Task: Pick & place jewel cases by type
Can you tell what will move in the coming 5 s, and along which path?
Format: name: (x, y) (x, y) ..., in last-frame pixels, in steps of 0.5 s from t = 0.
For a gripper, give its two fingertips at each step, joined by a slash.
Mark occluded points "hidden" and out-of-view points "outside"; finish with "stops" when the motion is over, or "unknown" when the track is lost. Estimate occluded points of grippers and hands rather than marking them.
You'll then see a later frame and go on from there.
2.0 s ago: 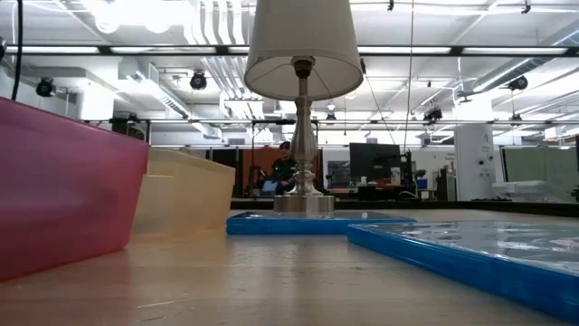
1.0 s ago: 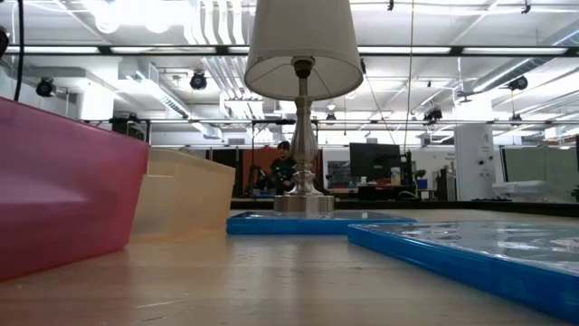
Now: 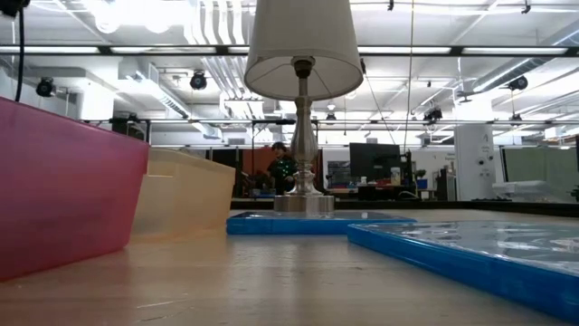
robot's left gripper: outside outside outside outside outside (387, 40)/outside (396, 80)/(397, 79) (435, 151)/(435, 151) (367, 196)/(367, 196) (358, 221)/(358, 221) (353, 237)/(353, 237)
robot's right gripper: outside outside outside outside outside (566, 29)/outside outside (575, 95)/outside (575, 105)/outside (576, 105)/outside outside

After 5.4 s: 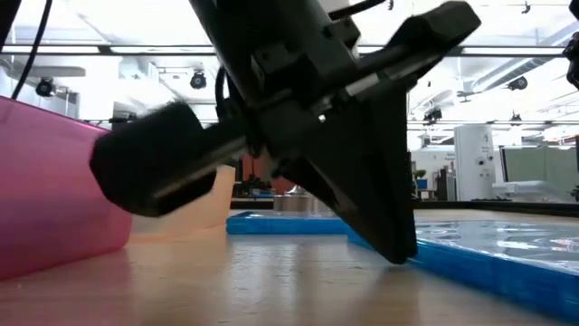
blue translucent disc case: (502, 252) (502, 252) (501, 246) (509, 220) (513, 209) (515, 196) (508, 149) (493, 63) (436, 41) hidden hidden
robot's left gripper: (398, 261)/(398, 261) (400, 275)/(400, 275) (403, 275)/(404, 274) (413, 271)/(413, 271) (413, 272)/(413, 272) (413, 273)/(413, 273) (396, 163)/(396, 163) outside outside outside outside
robot's right gripper: outside outside (560, 179)/outside (509, 100)/(568, 201) (517, 127)/(551, 184) (530, 148)/(539, 164) (543, 118)/(544, 120) (515, 42)/(515, 44) (428, 38)/(428, 39) outside outside

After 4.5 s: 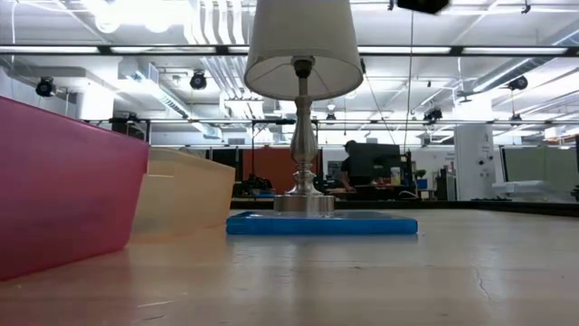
blue translucent disc case: hidden hidden hidden hidden hidden (156, 32) (132, 71) (103, 120) (92, 159) (107, 183) (122, 206)
robot's left gripper: outside outside outside outside outside outside (142, 43)/(142, 42) (91, 98)/(92, 97) (64, 140)/(66, 139) (48, 159)/(53, 155) (19, 182)/(45, 165)

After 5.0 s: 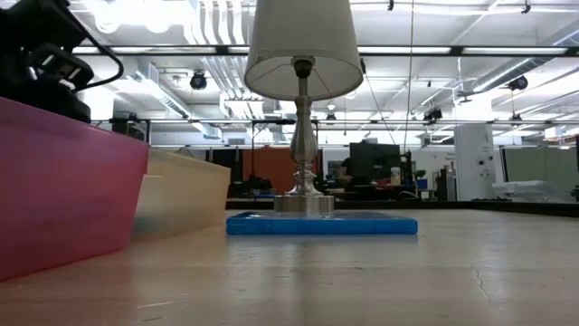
blue translucent disc case: (122, 206) (138, 220) stops
robot's left gripper: (19, 182)/(45, 165) (35, 184)/(77, 157) (50, 185)/(91, 165) (80, 167)/(118, 153) (166, 123)/(202, 103) (286, 70)/(318, 30) (344, 90)/(377, 57) (345, 97)/(357, 87) (325, 109)/(325, 109) (309, 140)/(309, 140) (297, 165)/(297, 165)
robot's right gripper: outside outside outside outside outside (416, 19)/(419, 39) (418, 80)/(423, 94) (421, 97)/(428, 109) (401, 96)/(407, 113) (386, 124)/(390, 143) (352, 173)/(360, 188)

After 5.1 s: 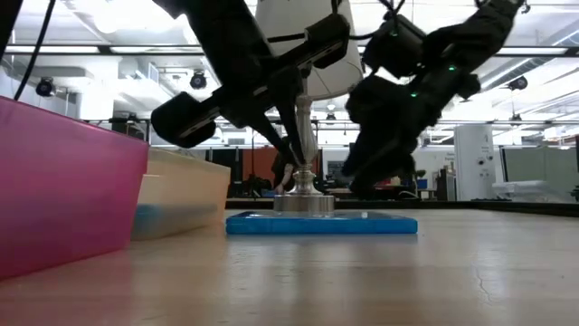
blue translucent disc case: (321, 223) (321, 223) (319, 223) (316, 224) (314, 225) (348, 229) (364, 231) (368, 232) (371, 232) (381, 234) (416, 236)
robot's left gripper: (298, 166)/(298, 166) (315, 197)/(315, 197) (281, 212)/(281, 212) (258, 223)/(258, 223) (253, 224)/(253, 224) (252, 224)/(252, 224) (259, 222)/(259, 222) (246, 189)/(246, 189) (265, 165)/(265, 165) (270, 147)/(270, 147) (262, 137)/(262, 137)
robot's right gripper: (344, 178)/(352, 191) (331, 178)/(340, 192) (331, 187)/(339, 201) (330, 189)/(338, 204) (349, 211)/(357, 226) (396, 212)/(402, 232) (454, 213)/(455, 237) (461, 218)/(461, 238) (448, 171)/(442, 197) (388, 196)/(390, 219) (440, 222)/(444, 243)

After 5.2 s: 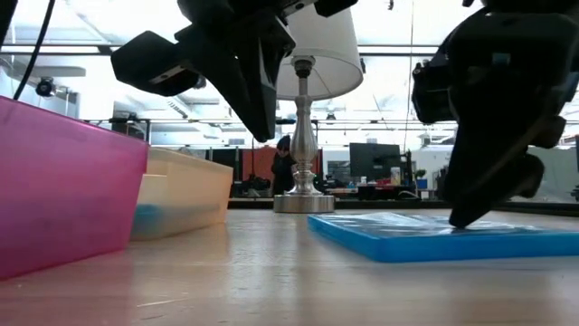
blue translucent disc case: (436, 236) (457, 234) (466, 233) stops
robot's left gripper: (262, 136)/(262, 136) (271, 124)/(271, 124) (299, 127)/(299, 127) (348, 180)/(348, 180) (345, 198)/(345, 198) (350, 200)/(350, 200) (353, 229)/(353, 229) (358, 239)/(358, 239) stops
robot's right gripper: (451, 221)/(459, 239) (472, 206)/(484, 223) (491, 125)/(504, 149) (513, 128)/(514, 146) (523, 135)/(520, 151) (523, 137)/(519, 152) (527, 173)/(542, 186) (504, 172)/(543, 207) (477, 173)/(520, 206) (470, 169)/(516, 207) (474, 203)/(528, 238)

